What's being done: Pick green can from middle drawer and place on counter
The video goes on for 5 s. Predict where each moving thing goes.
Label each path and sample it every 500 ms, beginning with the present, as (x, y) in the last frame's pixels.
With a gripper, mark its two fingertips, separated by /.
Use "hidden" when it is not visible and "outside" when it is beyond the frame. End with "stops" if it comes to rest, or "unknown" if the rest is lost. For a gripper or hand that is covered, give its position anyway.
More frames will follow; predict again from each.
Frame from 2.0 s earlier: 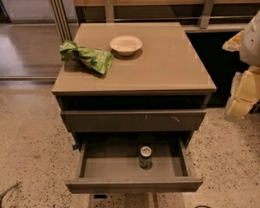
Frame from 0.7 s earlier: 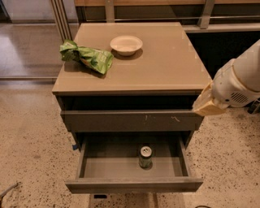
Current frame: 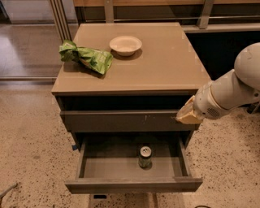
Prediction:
robot gripper: (176, 119)/(178, 114) (173, 123)/(175, 119) (166, 136)/(167, 132) (159, 150)/(159, 146) (156, 160)/(156, 156) (156, 163)/(156, 158) (156, 165)/(156, 160) (153, 170)/(157, 156) (151, 173)/(156, 154) (147, 170)/(154, 152) (143, 169)/(152, 147)

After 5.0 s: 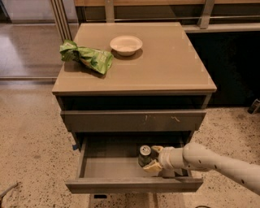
green can: (145, 156) (145, 156) (144, 158) (142, 159) (142, 158) (142, 158) (141, 152) (139, 136) (138, 134) (141, 105) (142, 89)
robot gripper: (143, 169)/(152, 147) (141, 171)/(151, 144) (139, 168)/(147, 145) (137, 165)/(144, 148) (136, 164)/(143, 148) (136, 164)/(143, 147) (134, 157)/(142, 140) (130, 141)/(141, 122) (130, 139)/(141, 120) (131, 109)/(146, 87) (131, 94)/(147, 70)

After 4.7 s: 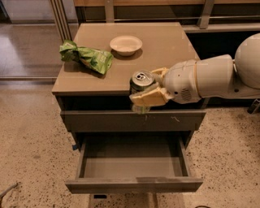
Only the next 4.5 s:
green can: (142, 92) (141, 87) (140, 75) (140, 65) (143, 65) (144, 66) stops
robot gripper: (130, 97)/(147, 73) (131, 92)/(147, 69) (131, 79)/(146, 58) (131, 68)/(145, 50) (134, 65)/(146, 50) (135, 66)/(147, 52) (135, 67)/(147, 53) (135, 67)/(147, 53) (134, 71)/(148, 53) (134, 76)/(149, 53)

